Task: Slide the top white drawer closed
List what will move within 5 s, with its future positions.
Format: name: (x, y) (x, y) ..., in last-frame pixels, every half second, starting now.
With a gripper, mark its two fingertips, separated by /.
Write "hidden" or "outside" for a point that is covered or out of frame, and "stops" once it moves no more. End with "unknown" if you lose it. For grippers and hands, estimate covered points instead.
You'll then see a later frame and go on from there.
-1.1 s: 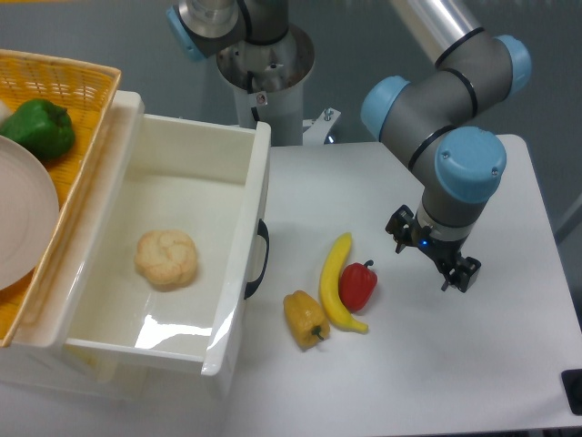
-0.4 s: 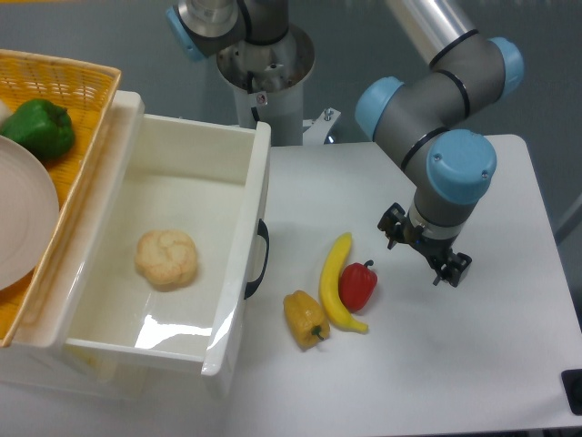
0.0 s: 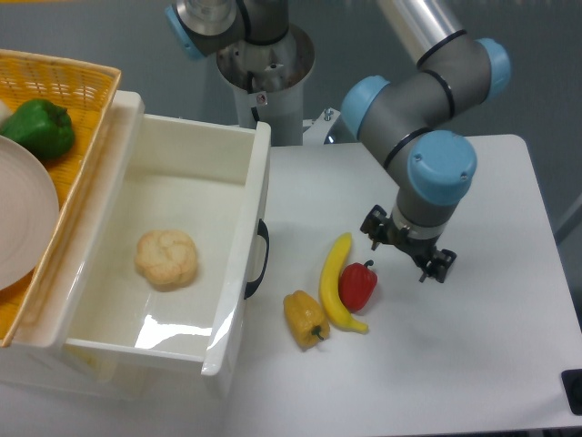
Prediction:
white drawer with black handle: (167, 249) (167, 249) (167, 249) (167, 249) (167, 249) (165, 248) (155, 246) (139, 244) (123, 242) (109, 241) (92, 239)
round bread roll: (166, 259) (166, 259) (166, 259) (166, 259) (166, 259) (164, 257) (154, 255) (139, 253) (124, 251) (111, 249) (95, 247)
gripper: (423, 275)/(379, 246) (375, 287)/(339, 265) (332, 276)/(332, 276) (300, 266)/(300, 266) (272, 261)/(272, 261) (268, 259)/(268, 259) (259, 255)/(259, 255) (240, 248)/(240, 248) (221, 247)/(221, 247) (206, 247)/(206, 247) (194, 246)/(194, 246)

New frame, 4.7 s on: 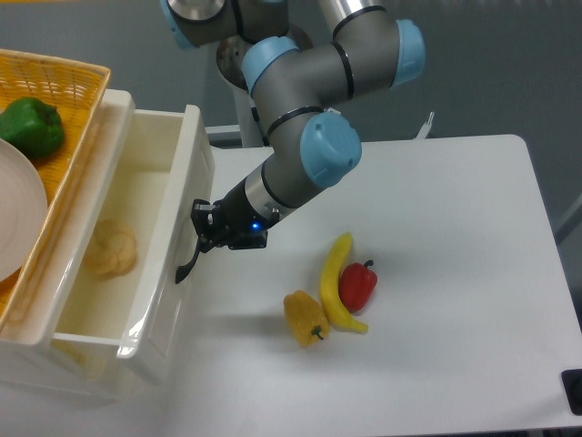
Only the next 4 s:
white drawer with black handle: (104, 240) (83, 239) (65, 239) (48, 238) (41, 238) stops
round bread roll: (106, 248) (86, 246) hidden hidden hidden hidden hidden hidden hidden
gripper: (202, 247)/(202, 247) (184, 245)/(184, 245) (162, 242)/(162, 242) (148, 245)/(148, 245) (145, 246)/(135, 241) (237, 274)/(197, 260) (351, 295)/(296, 280) (406, 295)/(354, 269) (455, 292)/(415, 255)

